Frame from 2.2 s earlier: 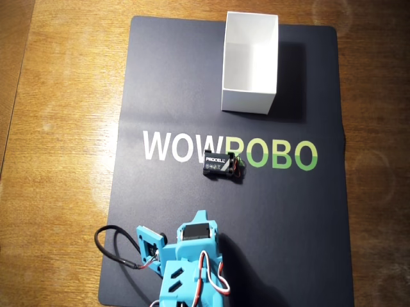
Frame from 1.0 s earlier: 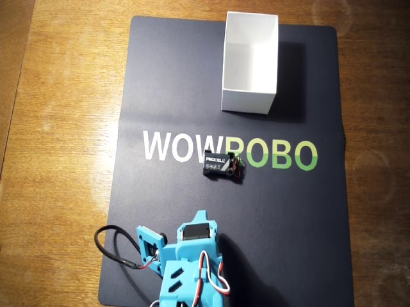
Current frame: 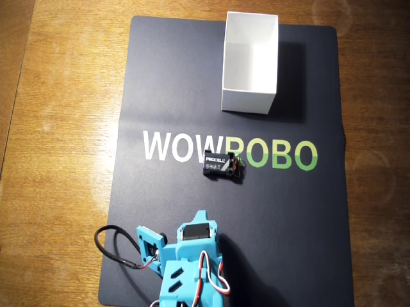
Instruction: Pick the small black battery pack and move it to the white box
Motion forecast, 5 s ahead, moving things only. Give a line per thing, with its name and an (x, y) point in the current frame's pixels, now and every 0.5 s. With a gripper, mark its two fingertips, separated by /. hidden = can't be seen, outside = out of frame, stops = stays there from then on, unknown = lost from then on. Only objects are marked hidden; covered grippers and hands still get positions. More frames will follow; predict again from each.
blue robot gripper: (202, 210)/(201, 216) (202, 210)/(201, 216) (202, 210)/(201, 216) (202, 210)/(201, 216) (202, 210)/(201, 216) (202, 210)/(201, 216) (201, 210)/(200, 216) (199, 210)/(199, 216) (207, 189)/(205, 204) (215, 168)/(212, 191) (223, 147)/(218, 178)

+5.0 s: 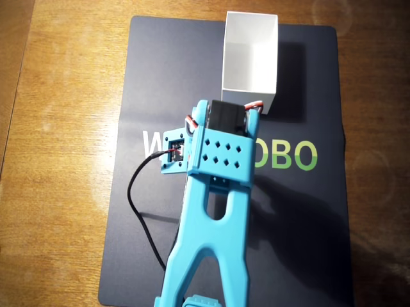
blue robot gripper: (223, 147)/(218, 178) (224, 143)/(220, 178) (223, 143)/(218, 179) (221, 144)/(217, 180) (219, 144)/(215, 179) (216, 147)/(213, 177) (215, 152)/(212, 175) (214, 154)/(212, 177) (213, 155)/(211, 179) (219, 122)/(216, 145) (234, 37)/(229, 59)

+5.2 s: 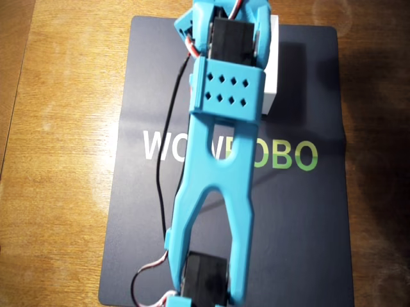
small black battery pack: hidden (247, 18) (245, 37) hidden hidden hidden hidden hidden (238, 72) stops
blue robot gripper: (240, 3)/(234, 24) (251, 17)/(238, 26) (253, 39)/(236, 42) (255, 46)/(235, 50) (257, 50)/(233, 53) (260, 53)/(232, 57) (244, 24)/(229, 48) (226, 41)/(222, 83) (214, 147)/(210, 185) (213, 176)/(208, 209) (198, 198)/(197, 211)

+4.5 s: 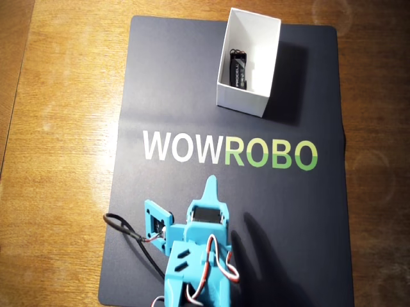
blue robot gripper: (213, 176)/(208, 209) (198, 198)/(197, 211) (198, 204)/(197, 211) stops

